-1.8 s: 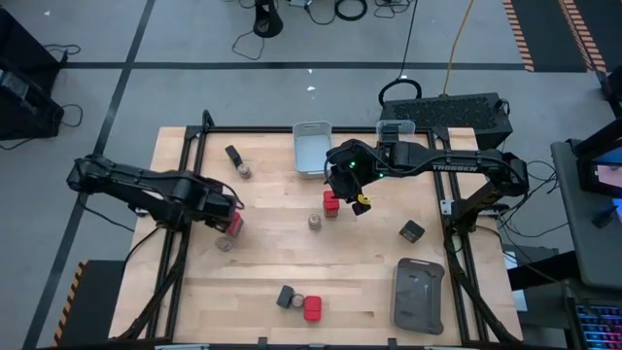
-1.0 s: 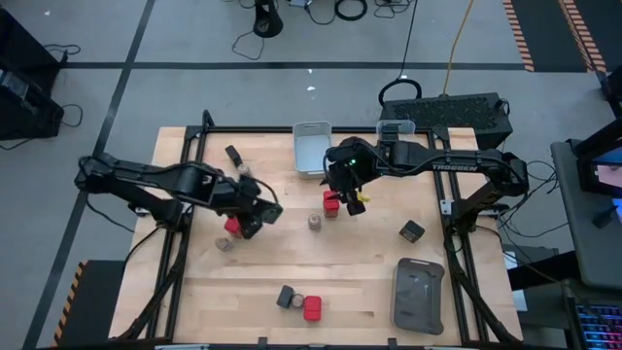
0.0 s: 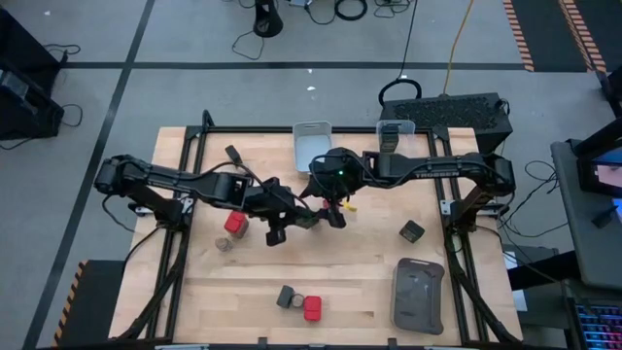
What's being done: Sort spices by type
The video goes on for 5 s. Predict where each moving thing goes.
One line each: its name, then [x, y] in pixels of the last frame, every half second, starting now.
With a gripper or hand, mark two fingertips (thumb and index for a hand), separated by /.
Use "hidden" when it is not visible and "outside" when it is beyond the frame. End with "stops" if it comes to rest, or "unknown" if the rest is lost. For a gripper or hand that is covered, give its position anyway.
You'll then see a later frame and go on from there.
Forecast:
black spice tin: [306, 220] [312, 213] [315, 210] [316, 206] [329, 200] [340, 193] [334, 194] [322, 198] [322, 192] stops
robot's left gripper: [293, 211]/[295, 221] [299, 206]/[301, 216] [301, 203]/[303, 213] [300, 202]/[302, 214] [276, 187]/[279, 201] [283, 190]/[285, 205] [300, 186]/[302, 203] [305, 180]/[309, 205] [309, 177]/[313, 200] [319, 180]/[322, 204] [319, 183]/[321, 198]
robot's right gripper: [305, 218]/[299, 199] [302, 216]/[299, 197] [302, 213]/[299, 200] [302, 209]/[300, 202] [321, 195]/[320, 188] [340, 190]/[339, 182] [332, 192]/[331, 183] [322, 196]/[321, 187] [322, 190]/[322, 181] stops

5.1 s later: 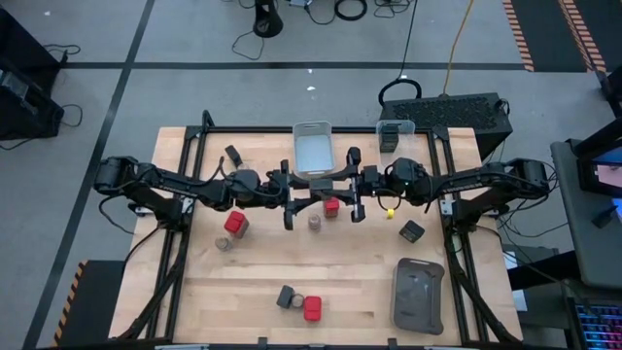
black spice tin: [322, 189] [321, 188] [320, 187] [318, 186] [317, 185] [317, 185] [317, 184] [326, 176] [351, 160] [377, 147] [388, 143]
robot's left gripper: [319, 184]/[321, 197] [319, 185]/[321, 194] [315, 185]/[316, 195] [313, 187]/[315, 196] [310, 183]/[312, 192] [308, 184]/[310, 193] [308, 182]/[310, 193] [305, 176]/[309, 195] [281, 167]/[288, 188] stops
robot's right gripper: [322, 190]/[321, 181] [321, 192]/[321, 179] [329, 195]/[328, 176] [324, 193]/[321, 174] [318, 197]/[314, 178] [315, 194]/[312, 178] [314, 190]/[313, 182] [322, 183]/[320, 175] [353, 162]/[352, 155] [381, 141]/[382, 134] [394, 142]/[395, 135]

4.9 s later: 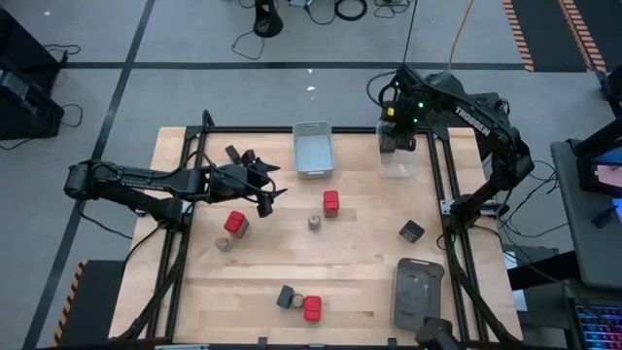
human hand: outside outside [453, 348]/[460, 342] [453, 348]/[460, 342] [453, 348]/[460, 342] [450, 348]/[457, 342] [450, 348]/[457, 342] [433, 347]/[450, 338] [415, 346]/[442, 333] [409, 341]/[443, 336] outside
robot's right gripper: [393, 138]/[394, 132] [391, 147]/[391, 140] [388, 149]/[387, 142] [387, 150]/[386, 144] [385, 151]/[385, 145] [385, 152]/[385, 146] [385, 150]/[385, 144] [386, 150]/[386, 143] [387, 153]/[387, 142] [390, 150]/[390, 139] [386, 149]/[386, 136]

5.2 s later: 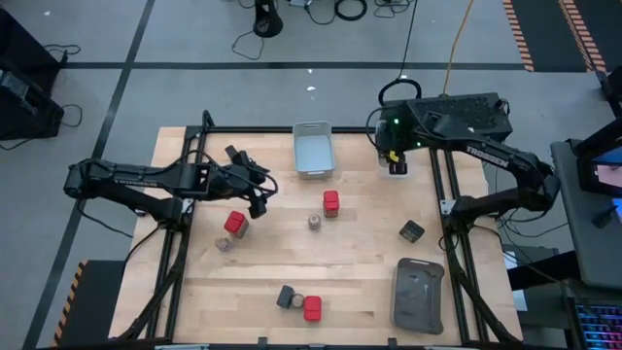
robot's left gripper: [269, 171]/[277, 191] [253, 174]/[260, 194] [256, 183]/[261, 204] [264, 204]/[266, 224] [263, 209]/[265, 229] [261, 207]/[262, 228] [269, 221]/[268, 241] [268, 231]/[265, 252] stops
robot's right gripper: [379, 154]/[379, 141] [346, 173]/[347, 161] [337, 213]/[331, 199] [311, 251]/[303, 238] [294, 281]/[283, 269] [284, 303]/[272, 294] [289, 305]/[277, 295] [288, 302]/[277, 293] [289, 299]/[278, 289] stops

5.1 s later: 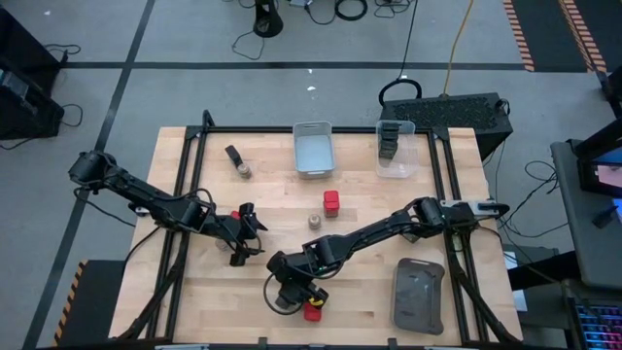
black spice tin: [285, 298] [285, 284] [288, 263] [310, 209] [348, 158] [377, 142] [389, 151] [388, 151] [389, 154] stops
robot's left gripper: [268, 231]/[265, 251] [267, 231]/[264, 251] [270, 230]/[266, 251] [281, 214]/[279, 236] [285, 196]/[285, 217] stops
robot's right gripper: [289, 298]/[282, 291] [285, 297]/[278, 291] [296, 264]/[290, 257] [311, 210]/[306, 203] [353, 149]/[351, 141] [383, 144]/[383, 136] [393, 153]/[394, 145] [394, 152]/[394, 144] [392, 156]/[393, 148] stops

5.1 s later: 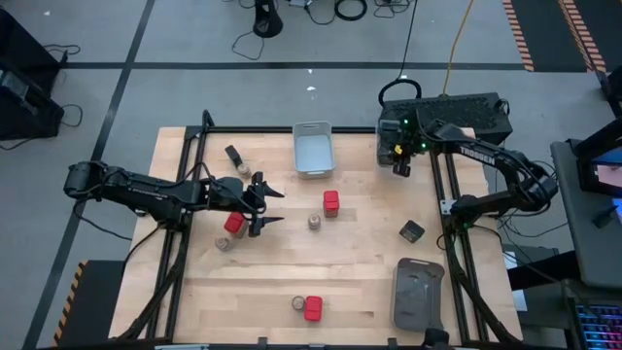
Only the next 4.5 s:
robot's right gripper: [388, 156]/[390, 149] [388, 156]/[390, 149] [389, 158]/[391, 151] [389, 158]/[391, 151] [389, 158]/[391, 150] [388, 160]/[391, 148] [388, 160]/[391, 147] [398, 160]/[402, 151] [402, 155]/[403, 155] [400, 158]/[400, 158]

